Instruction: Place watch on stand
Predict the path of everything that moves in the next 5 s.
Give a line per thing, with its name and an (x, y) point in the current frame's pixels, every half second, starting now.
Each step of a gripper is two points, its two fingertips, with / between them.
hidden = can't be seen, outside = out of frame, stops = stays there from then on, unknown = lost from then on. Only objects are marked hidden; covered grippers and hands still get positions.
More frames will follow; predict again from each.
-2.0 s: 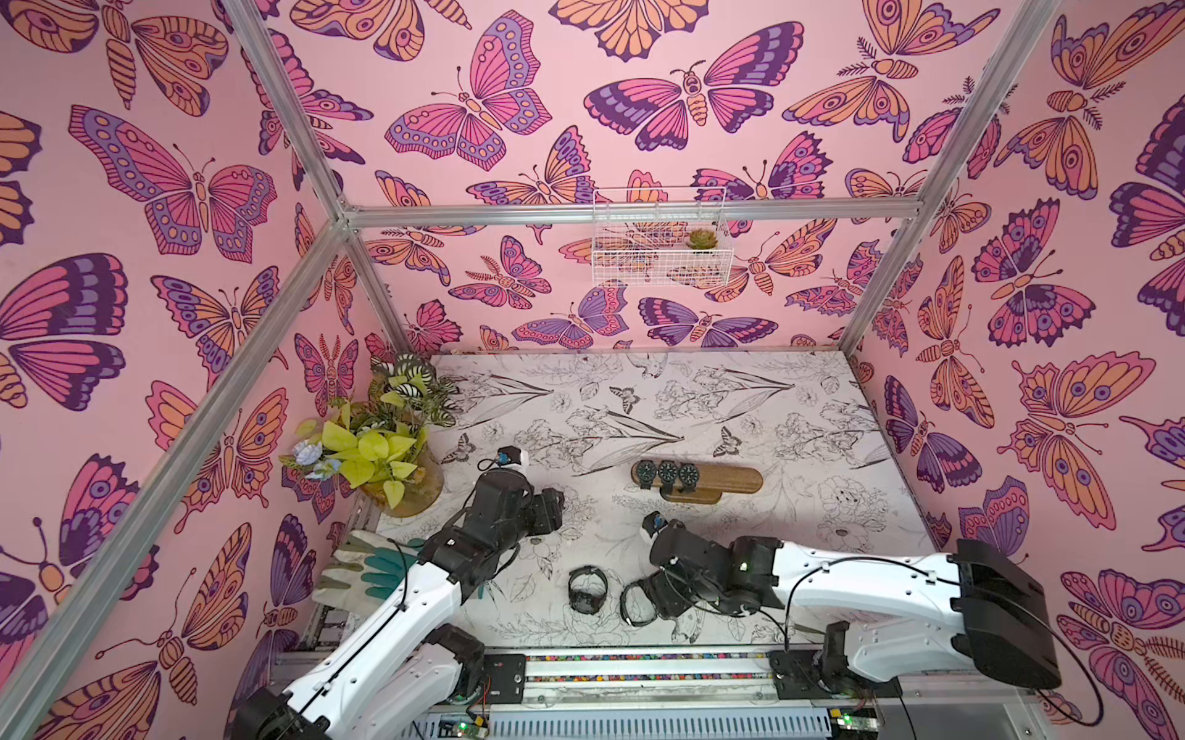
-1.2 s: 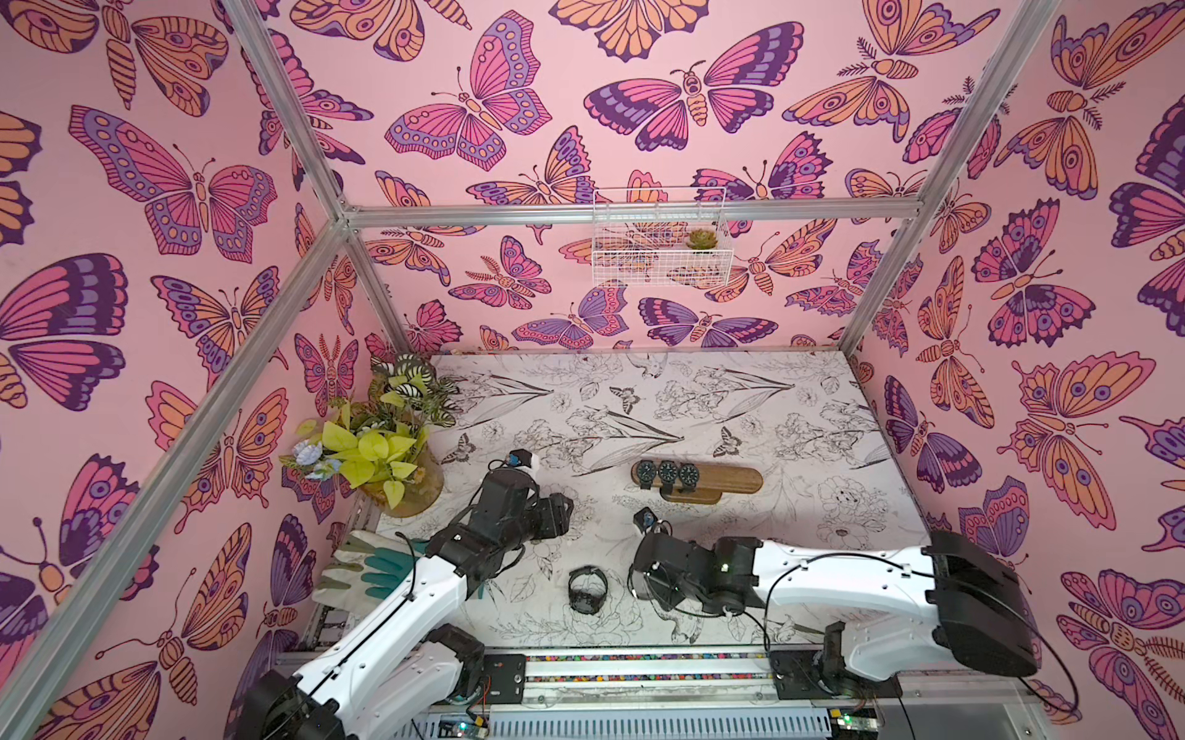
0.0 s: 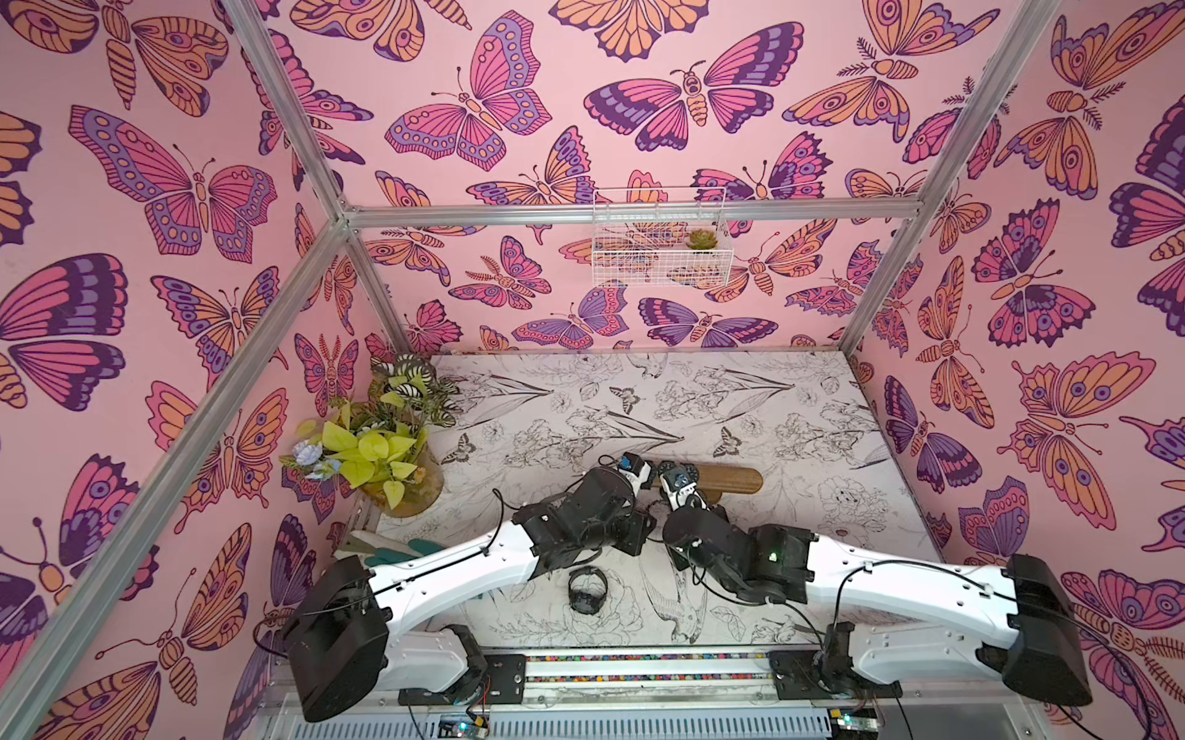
black watch with thin strap: (661, 522) (646, 491) (656, 477) (677, 484) (682, 487) (684, 487) (697, 487) (754, 477) (771, 478) (764, 478) (760, 473)
robot's left gripper: (644, 519)/(655, 523) (629, 490)/(632, 491) (649, 464)/(651, 466) (680, 487)/(682, 490) (678, 489)/(680, 493) (677, 489)/(679, 492) (663, 471)/(677, 491) (606, 452)/(626, 451) (613, 463)/(632, 458) (627, 468)/(640, 465) (628, 470)/(639, 468)
robot's right gripper: (669, 518)/(677, 514) (674, 516)/(703, 502) (690, 526)/(723, 507) (662, 506)/(700, 487) (669, 511)/(704, 496) (672, 510)/(698, 498) (691, 492)/(716, 486) (764, 469)/(791, 473) (762, 480)/(789, 483) (754, 477)/(781, 480) (751, 474)/(777, 477)

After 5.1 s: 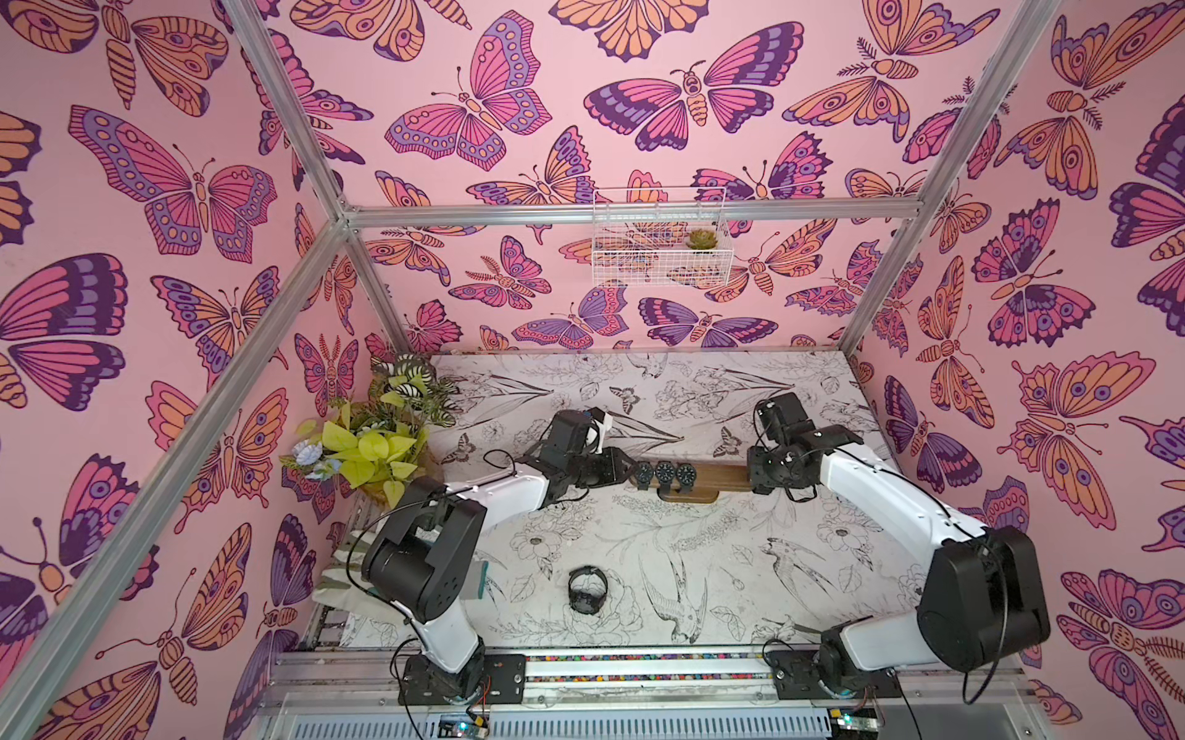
black watch with thin strap: (759, 472) (739, 474) (718, 474) (710, 473) (714, 472) (719, 477) (720, 479) (720, 479) (720, 479) (720, 479) hidden
chunky black watch: (587, 590) (587, 590) (587, 590) (587, 590) (587, 590) (587, 590) (587, 590) (587, 590) (587, 591) (595, 589) (621, 556)
robot's left gripper: (629, 470)/(639, 468) (630, 471)/(640, 469) (631, 471)/(641, 469) (631, 471)/(640, 469) (632, 472)/(641, 470) (630, 471)/(641, 469) (570, 480)/(592, 478) (517, 518)/(548, 513) (511, 531)/(543, 523) (518, 533)/(548, 524) (549, 514)/(572, 513)
robot's right gripper: (749, 472)/(776, 475) (732, 475)/(758, 476) (706, 477)/(732, 475) (704, 476)/(729, 474) (706, 474)/(735, 473) (707, 474)/(736, 473) (694, 522)/(722, 514) (618, 569)/(643, 553) (599, 588)/(615, 577) (608, 583)/(609, 582) (646, 523)/(648, 522)

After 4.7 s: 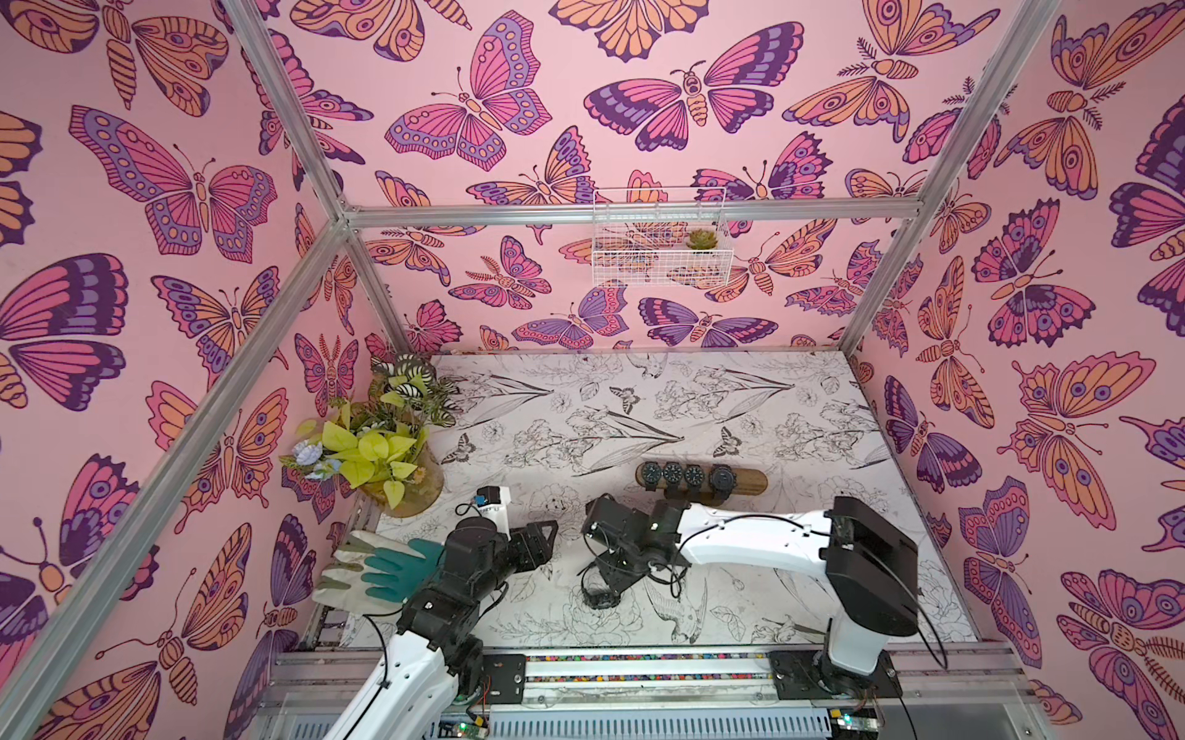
chunky black watch: (600, 586) (634, 536) (647, 517) (651, 518) (653, 515) (648, 491) (646, 474) stops
robot's left gripper: (526, 530)/(555, 524) (575, 504)/(595, 510) (629, 507)/(644, 523) (653, 519)/(658, 527) (662, 515)/(665, 519) (652, 478)/(654, 479) (656, 465)/(657, 464) (661, 466)/(662, 465) stops
robot's right gripper: (613, 573)/(614, 572) (661, 507)/(662, 506) (655, 508)/(657, 508) (656, 506)/(657, 505) (659, 503)/(662, 502) (681, 511)/(696, 503) (657, 501)/(674, 487) stops

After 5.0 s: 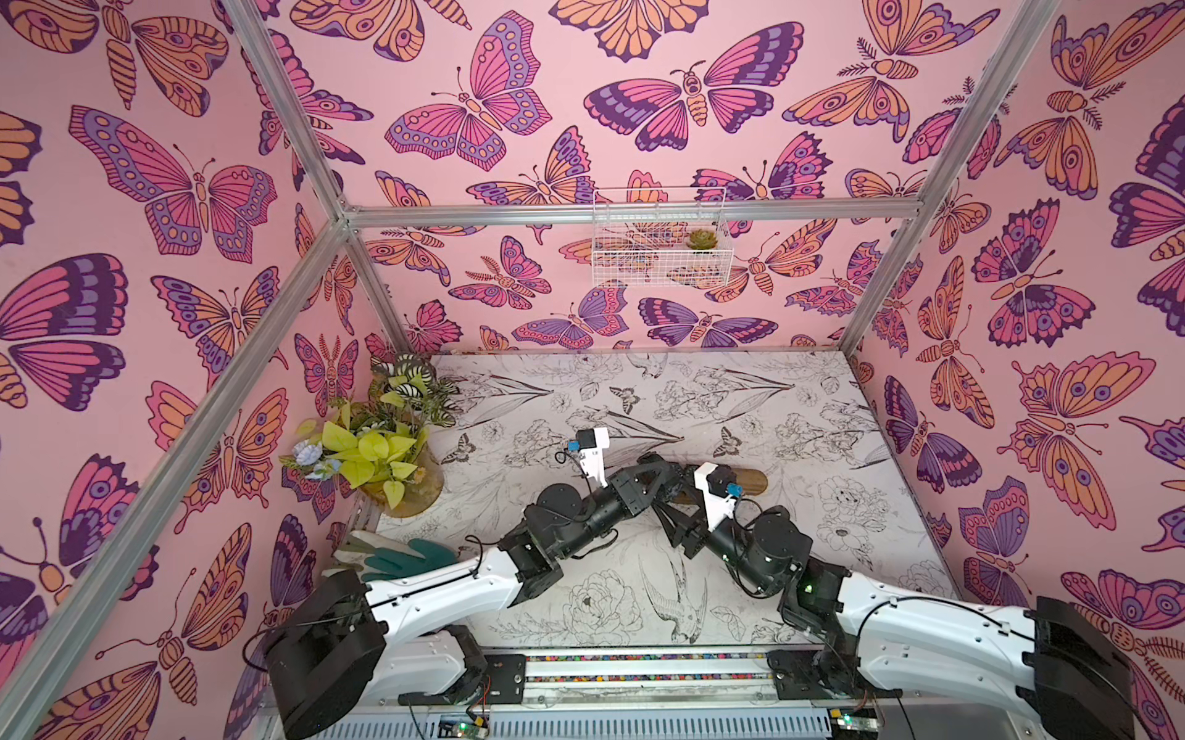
chunky black watch: (655, 474) (657, 475) (707, 460) (782, 467) (779, 480) (772, 480) (766, 476) (755, 478) stops
robot's left gripper: (666, 465)/(667, 464) (666, 465)/(667, 465) (647, 471)/(659, 467) (602, 441)/(623, 435) (618, 463)/(641, 459) (630, 469)/(645, 467) (633, 472)/(646, 470) (636, 473)/(648, 471) (635, 473)/(648, 471) (630, 469)/(646, 466) (514, 437)/(557, 434)
robot's right gripper: (650, 499)/(674, 478) (651, 498)/(672, 479) (688, 478)/(712, 468) (772, 467)/(801, 472) (766, 491)/(794, 496) (759, 487)/(786, 492) (752, 486)/(778, 490) (739, 488)/(765, 491) (736, 487)/(765, 490) (743, 478)/(775, 481) (789, 434)/(842, 441)

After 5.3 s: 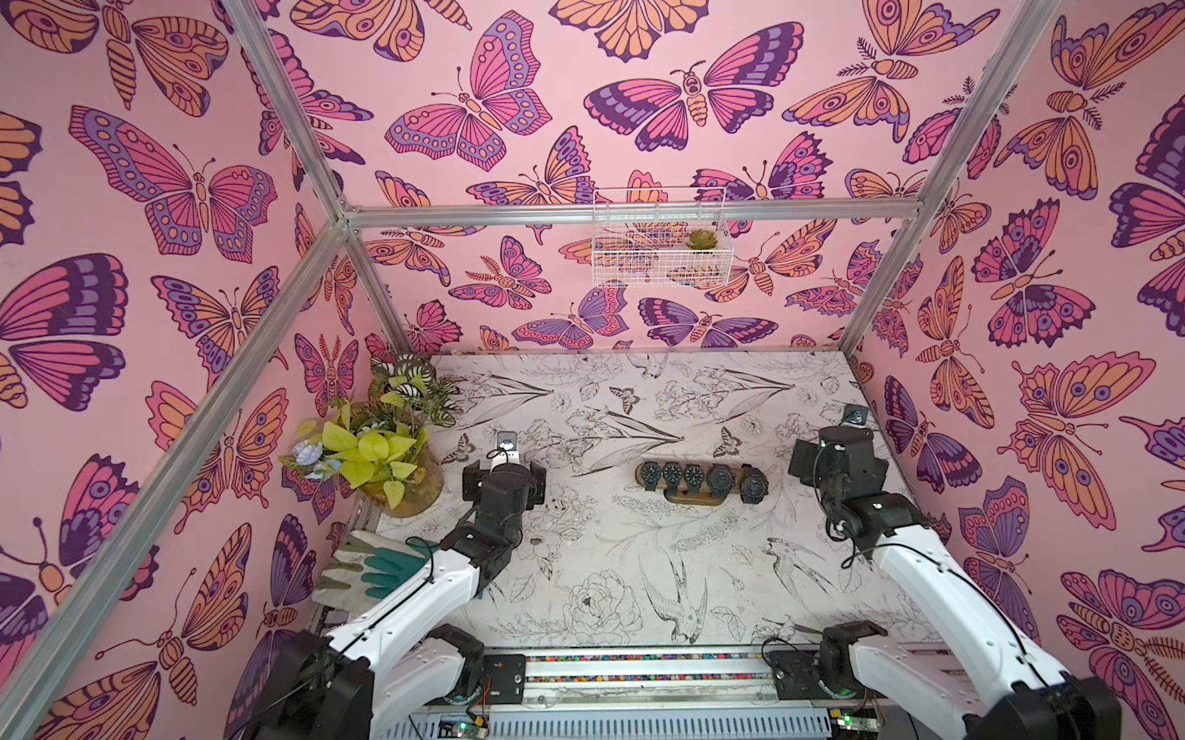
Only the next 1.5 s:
robot's left gripper: (479, 462)/(529, 463) (474, 466)/(521, 470) (461, 454)/(507, 453) (460, 454)/(506, 452)
robot's right gripper: (805, 447)/(860, 461) (795, 465)/(845, 478) (778, 444)/(825, 451) (783, 445)/(830, 454)

